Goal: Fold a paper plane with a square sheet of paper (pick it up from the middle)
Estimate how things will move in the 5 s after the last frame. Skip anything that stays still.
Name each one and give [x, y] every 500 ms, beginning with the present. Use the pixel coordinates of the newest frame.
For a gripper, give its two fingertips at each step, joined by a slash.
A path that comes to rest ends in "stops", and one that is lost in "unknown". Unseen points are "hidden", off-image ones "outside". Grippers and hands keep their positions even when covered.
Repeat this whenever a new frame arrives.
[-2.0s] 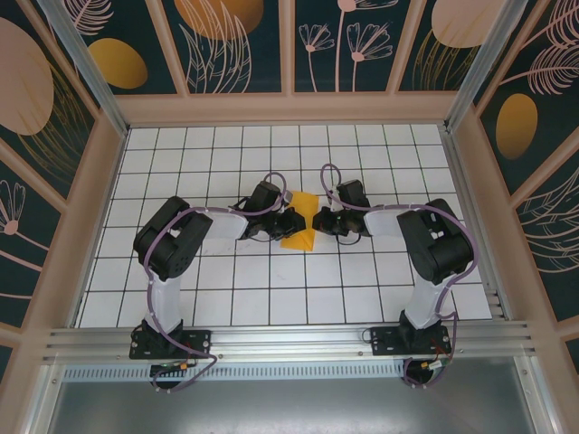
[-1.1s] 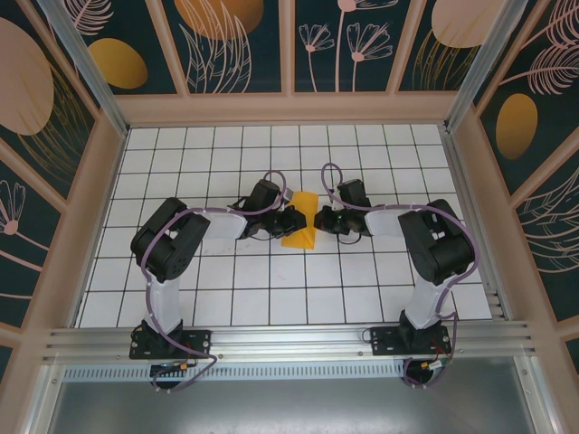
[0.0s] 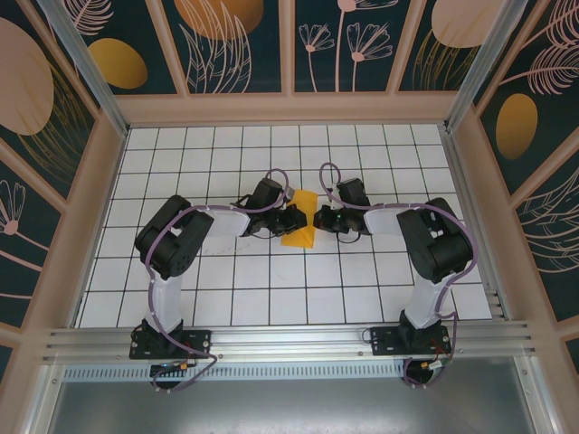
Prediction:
robot's left gripper: [305, 225]/[307, 224] [305, 224]/[307, 223] [305, 224]/[307, 223] [304, 224]/[307, 223] [295, 235]/[298, 234] [294, 235]/[297, 234] [298, 225]/[301, 224] [304, 211]/[306, 210] [302, 216]/[304, 215] [300, 218]/[301, 217] [299, 219]/[300, 219]

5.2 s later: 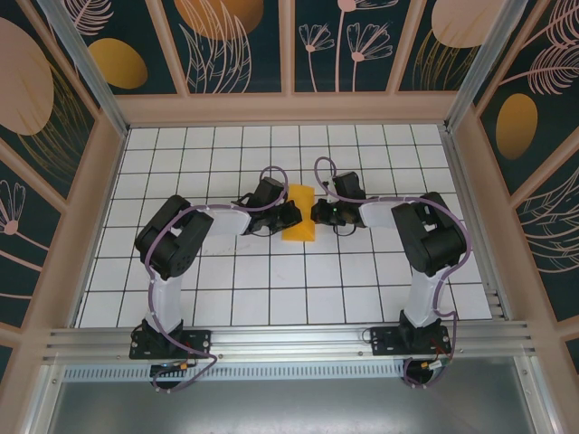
robot's right gripper: [312, 215]/[313, 215] [312, 215]/[313, 215] [312, 215]/[313, 215] [311, 208]/[313, 209] [305, 226]/[306, 226] [306, 231]/[307, 232] [308, 235]/[308, 235] [318, 223]/[319, 223] [308, 233]/[309, 233] stops

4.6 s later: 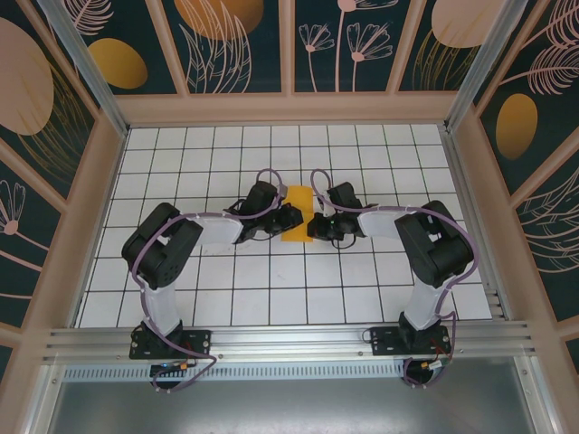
robot's left gripper: [301, 221]/[303, 219] [303, 227]/[305, 226] [301, 226]/[301, 225] [289, 219]/[290, 219] [272, 207]/[273, 206] [300, 209]/[301, 209] [291, 213]/[292, 213] [278, 211]/[279, 211] [277, 203]/[279, 202] [293, 212]/[294, 212] [291, 222]/[292, 222]

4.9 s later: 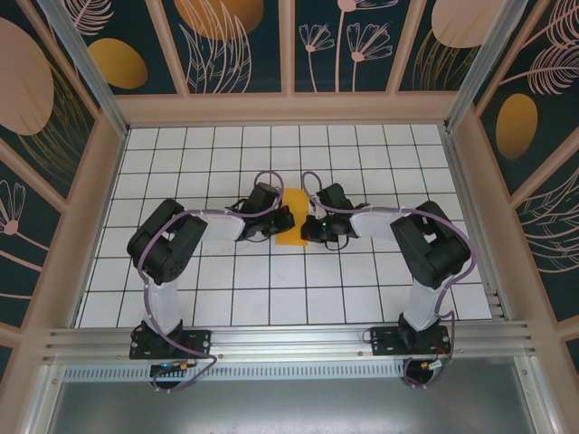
orange folded paper: [292, 217] [292, 217] [292, 217] [292, 217] [292, 217] [292, 217] [292, 216] [293, 215] [285, 206] [261, 178] [235, 181]
robot's left gripper: [292, 222]/[292, 222] [291, 222]/[291, 222] [291, 222]/[291, 222] [289, 211]/[294, 209] [283, 219]/[288, 216] [279, 217]/[285, 214] [284, 219]/[293, 214] [285, 222]/[295, 217] [292, 209]/[293, 209] [260, 178]/[261, 178] [245, 193]/[246, 193]
robot's right gripper: [303, 236]/[303, 236] [303, 238]/[303, 238] [310, 242]/[311, 242] [311, 218]/[317, 220] [307, 217]/[315, 220] [300, 216]/[305, 217] [306, 216]/[307, 216] [308, 217]/[308, 217] [313, 210]/[321, 214] [337, 194]/[356, 204] [351, 199]/[371, 212]

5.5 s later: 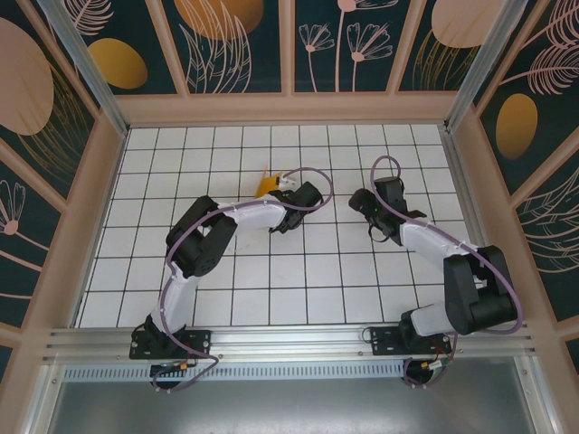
orange folded paper: [268, 191] [271, 204] [272, 209] [271, 211] [283, 219] [293, 220] [293, 219] [291, 218] stops
robot's left gripper: [266, 204]/[269, 205] [284, 198]/[304, 201] [240, 201]/[252, 197] [218, 217]/[227, 211] [233, 212]/[240, 208] [271, 219]/[272, 219] [280, 234]/[281, 233] [279, 238]/[280, 237] [278, 232]/[282, 230] [283, 209]/[285, 208] [279, 214]/[281, 214]
robot's right gripper: [357, 200]/[377, 214] [356, 194]/[376, 208] [299, 184]/[312, 189] [256, 201]/[262, 203] [263, 215]/[269, 215] [285, 216]/[287, 217] [288, 222]/[289, 223] [285, 219]/[287, 220] [297, 208]/[305, 212] [304, 221]/[313, 227] [299, 227]/[309, 234]

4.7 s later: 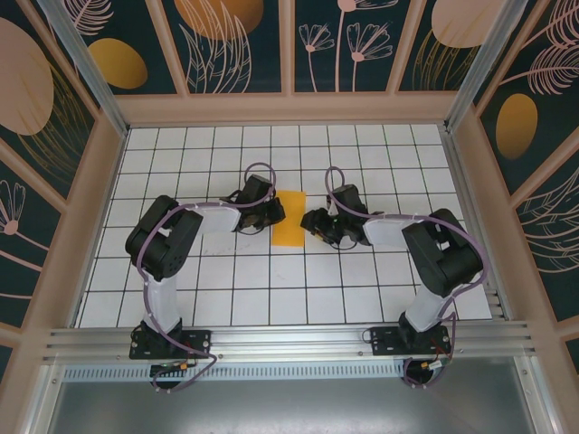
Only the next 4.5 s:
robot's right gripper: [302, 225]/[312, 232] [296, 229]/[306, 236] [293, 229]/[304, 235] [298, 217]/[307, 222] [294, 223]/[303, 228] [299, 239]/[304, 242] [302, 236]/[302, 236] [300, 230]/[300, 230] [300, 233]/[300, 233] [289, 216]/[290, 216]

